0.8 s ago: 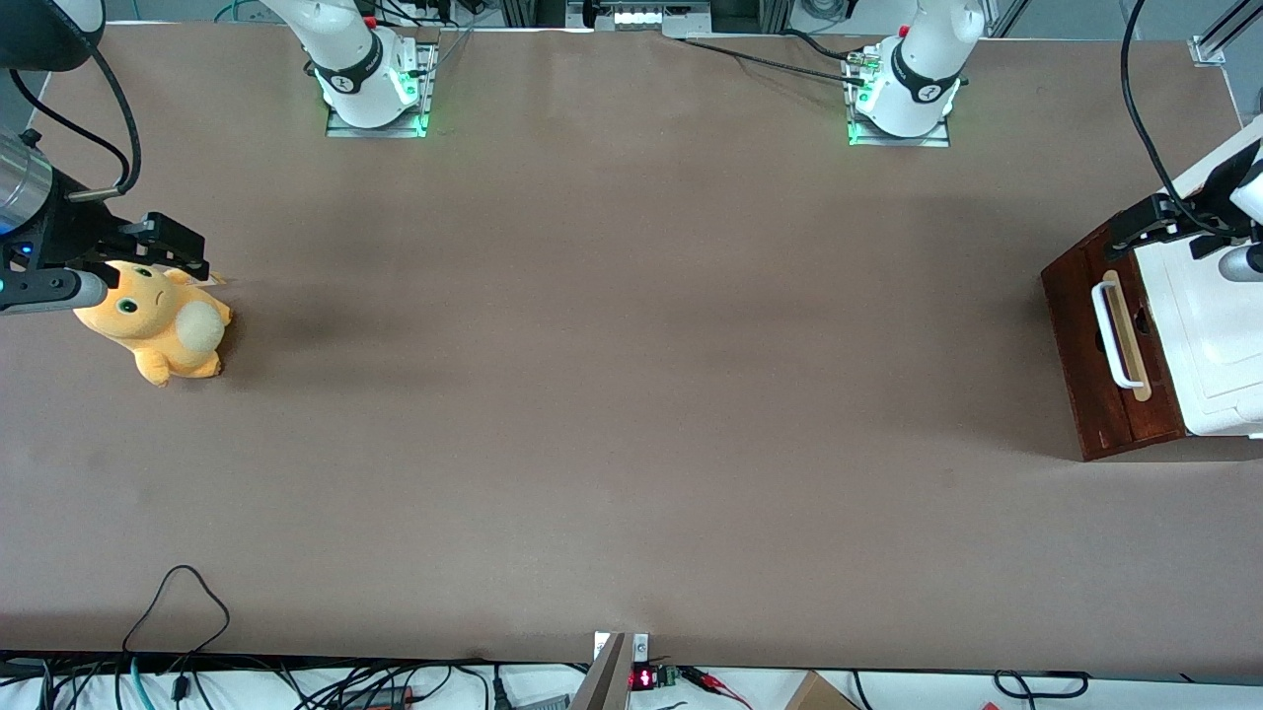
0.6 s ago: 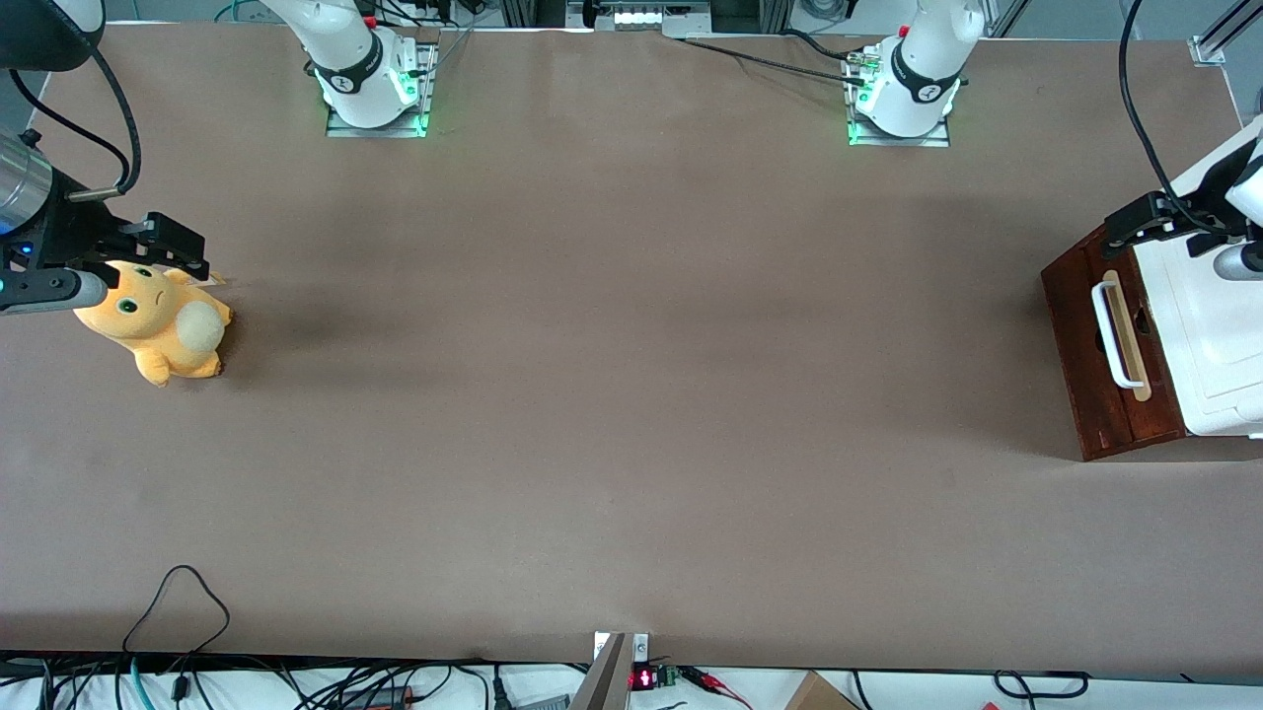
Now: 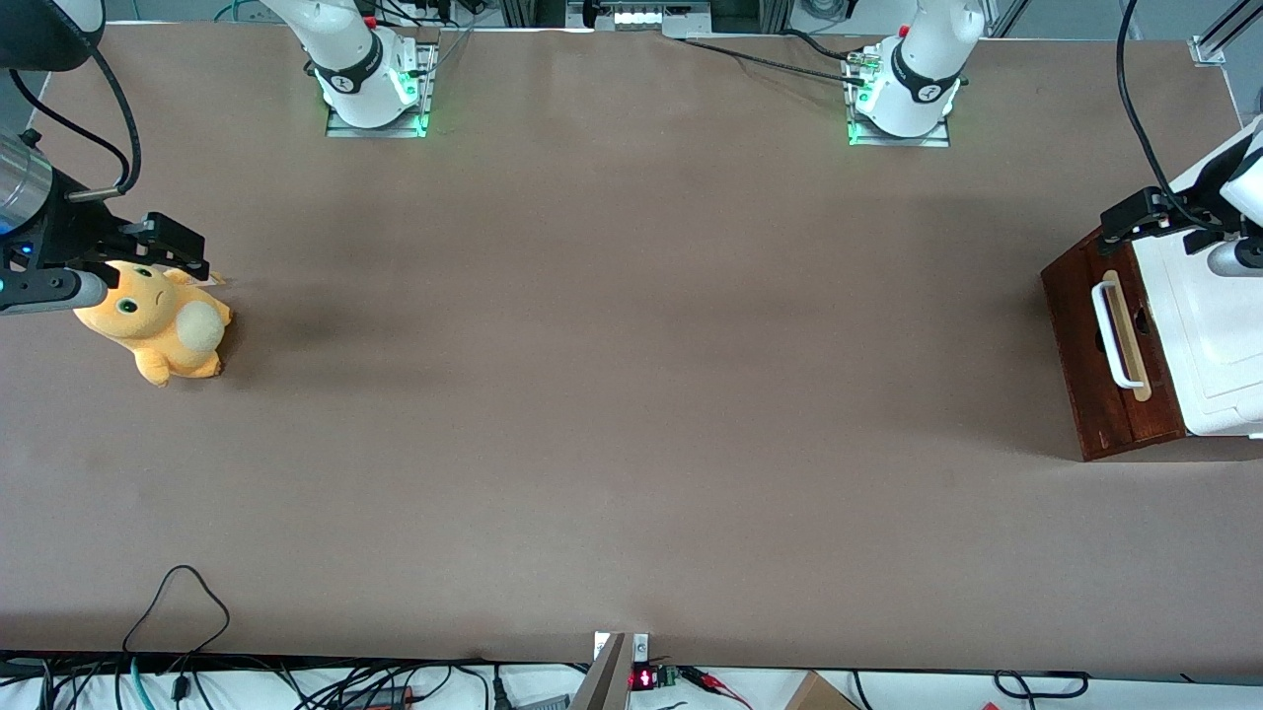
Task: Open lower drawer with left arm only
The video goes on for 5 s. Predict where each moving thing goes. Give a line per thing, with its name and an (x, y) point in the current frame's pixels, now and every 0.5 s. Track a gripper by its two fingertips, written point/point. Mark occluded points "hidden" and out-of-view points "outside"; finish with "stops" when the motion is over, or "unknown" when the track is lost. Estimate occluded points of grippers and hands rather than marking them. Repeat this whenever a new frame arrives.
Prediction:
gripper: (1101, 247)/(1184, 247) (1087, 246)/(1163, 249) (1094, 247)/(1171, 248) (1095, 265)/(1191, 253) (1071, 296)/(1146, 274) (1061, 308)/(1112, 285) (1059, 324)/(1100, 305) (1079, 327)/(1119, 310) (1085, 329)/(1117, 315) (1103, 333)/(1130, 322) (1120, 335)/(1142, 326)

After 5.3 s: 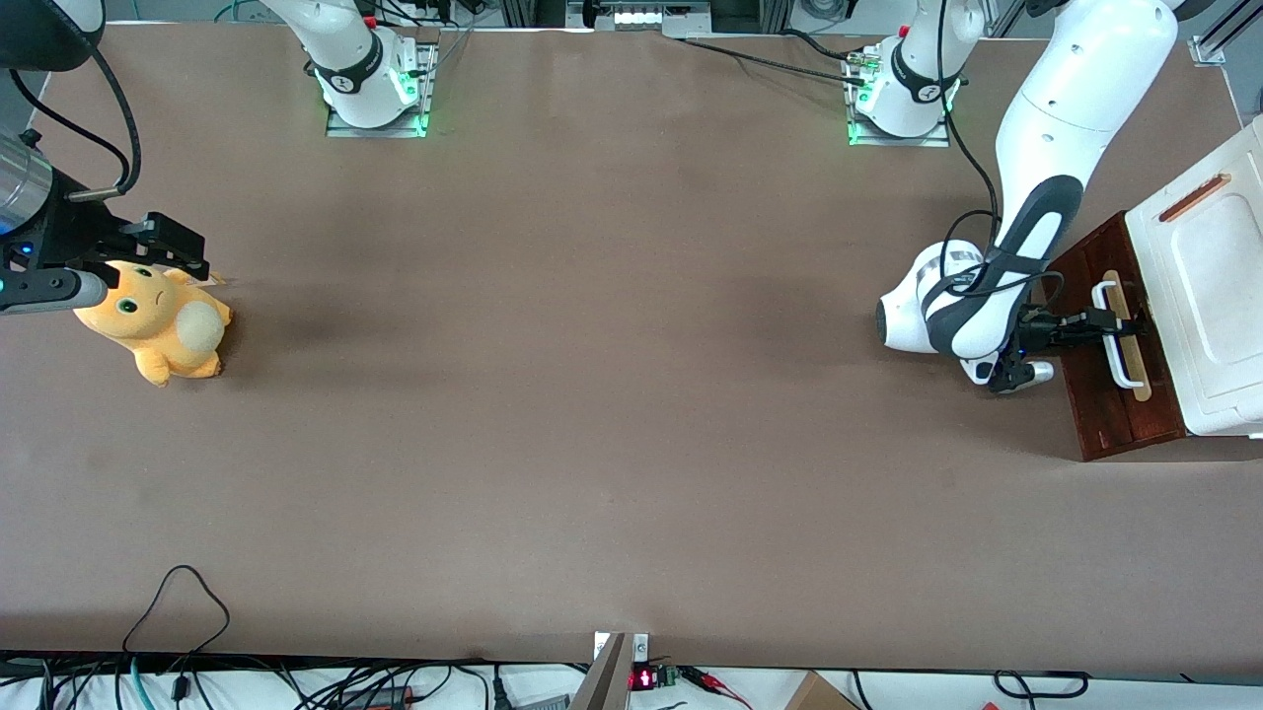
wooden drawer with white handle: (1180, 335) (1180, 335) (1180, 335) (1180, 335) (1174, 335) (1142, 335) (1119, 336) (1110, 337) (1100, 339) stops
gripper: (1118, 336)/(1139, 328) (1122, 336)/(1134, 331) (1126, 338)/(1134, 334) (1130, 337)/(1134, 335) (1128, 337)/(1132, 336) (1095, 341)/(1100, 339) (1050, 345)/(1054, 343) (1035, 362)/(1046, 357) (1004, 374)/(1042, 355) (970, 376)/(1033, 361) (978, 332)/(1053, 320)

